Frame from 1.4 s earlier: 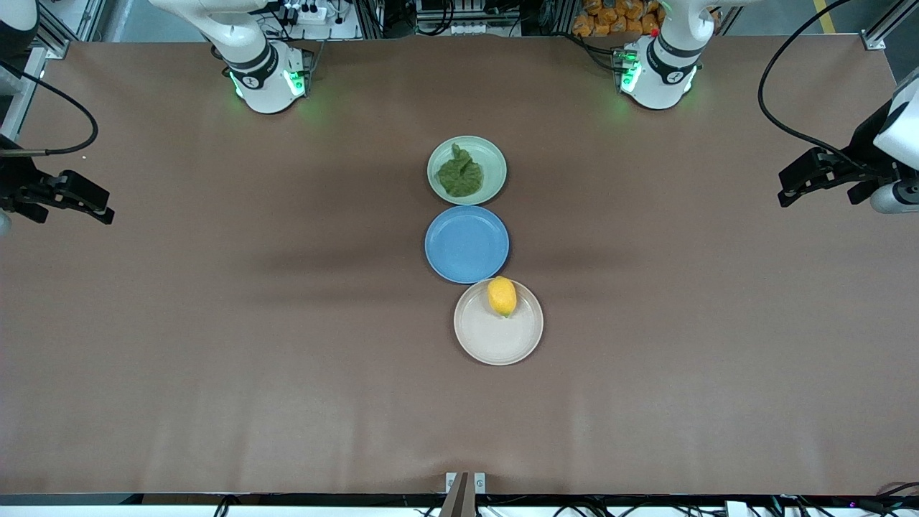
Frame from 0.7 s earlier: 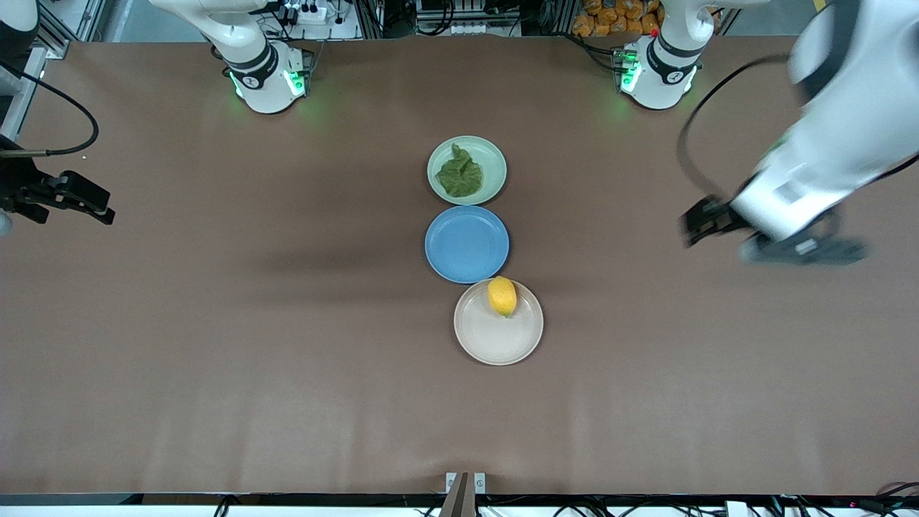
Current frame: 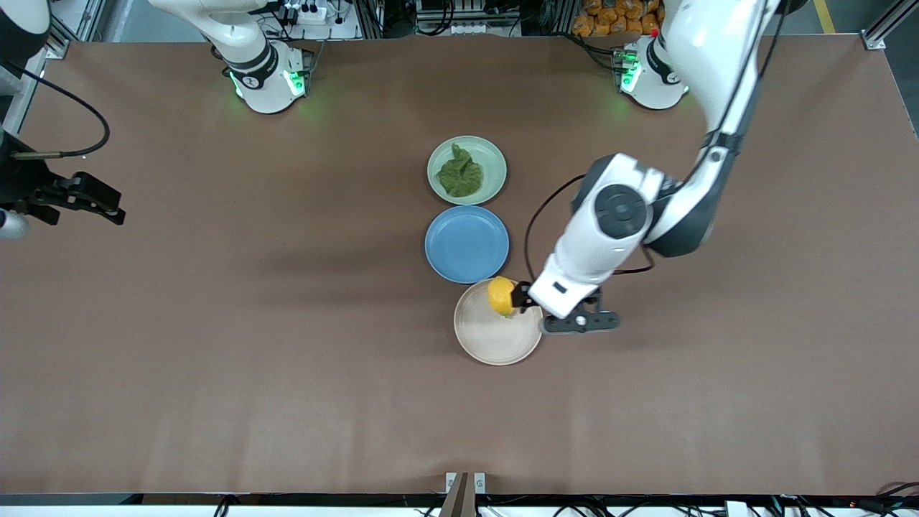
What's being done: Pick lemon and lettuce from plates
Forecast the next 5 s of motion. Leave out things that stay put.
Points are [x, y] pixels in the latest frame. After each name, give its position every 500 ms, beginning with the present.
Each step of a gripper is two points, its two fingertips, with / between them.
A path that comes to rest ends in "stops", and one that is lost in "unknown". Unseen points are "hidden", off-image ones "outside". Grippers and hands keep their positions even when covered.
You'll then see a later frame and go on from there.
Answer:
yellow lemon: [501, 296] hidden hidden hidden [526, 319] [607, 335] [667, 345] [665, 343] [671, 344] stops
robot's left gripper: [523, 307]/[567, 305] [490, 300]/[529, 296] [477, 297]/[511, 294] [477, 298]/[507, 296] [489, 312]/[517, 309] [626, 337]/[661, 337] [643, 339]/[673, 340] [654, 346]/[685, 346] [688, 362]/[734, 360] [729, 326]/[784, 322] [774, 280]/[836, 274]
robot's right gripper: [59, 219]/[120, 219] [77, 221]/[138, 219] [135, 216]/[190, 218] [232, 204]/[281, 211] [324, 189]/[366, 199] [381, 168]/[420, 173] [424, 154]/[459, 159] [443, 155]/[477, 161] [442, 172]/[476, 179] [446, 169]/[479, 176] [447, 165]/[479, 172]

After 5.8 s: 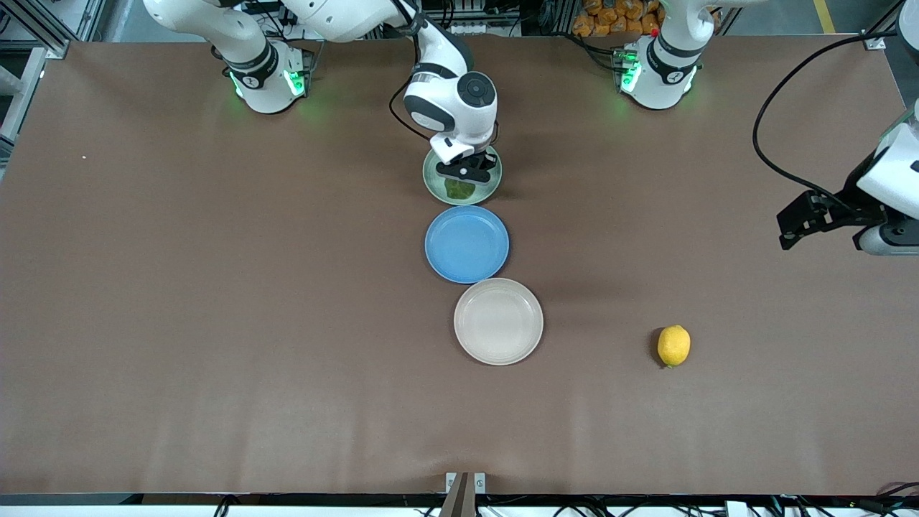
green lettuce leaf: [459, 178] [452, 183] [423, 201] [381, 226] [320, 257] [266, 259] [223, 260] stops
robot's left gripper: [786, 246]/[853, 246] [784, 238]/[851, 238] [786, 236]/[853, 235] [787, 236]/[854, 235] [786, 235]/[853, 235] [786, 235]/[852, 235] [782, 235]/[848, 236] [764, 226]/[827, 228] [761, 221]/[823, 224] stops
robot's right gripper: [462, 171]/[471, 173] [457, 173]/[461, 174] [436, 179]/[440, 180] [386, 209]/[391, 210] [321, 236]/[326, 236] [264, 244]/[269, 243] [219, 245]/[224, 244] [214, 246]/[219, 246] [211, 250]/[228, 250] [193, 257]/[232, 258] [180, 259]/[222, 259]

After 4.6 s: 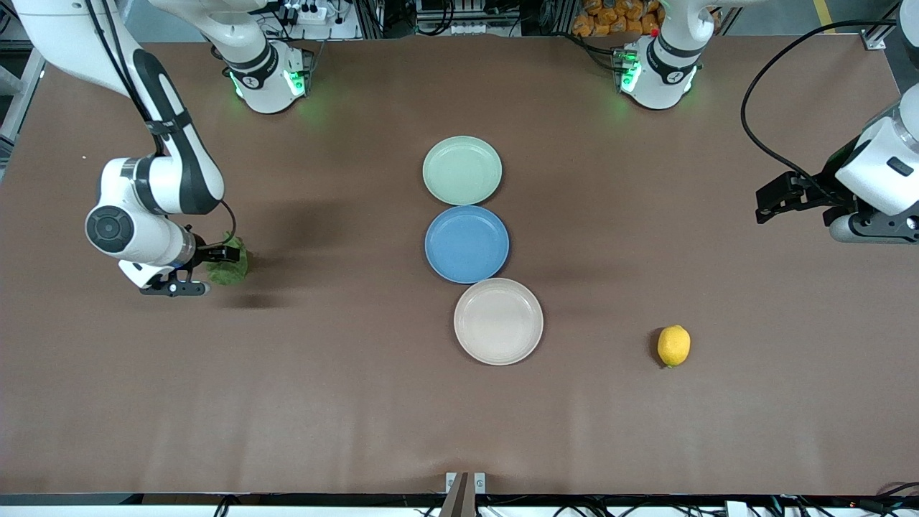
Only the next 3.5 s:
robot's left gripper: [761, 218]/[822, 220] [763, 218]/[824, 220] [763, 214]/[825, 215] [778, 200]/[842, 201] [784, 192]/[850, 193] stops
robot's right gripper: [192, 257]/[231, 258] [178, 261]/[221, 261] [149, 265]/[196, 265] [111, 248]/[165, 249] [57, 220]/[119, 223] [21, 197]/[88, 202] [31, 191]/[95, 195] [36, 190]/[99, 194]

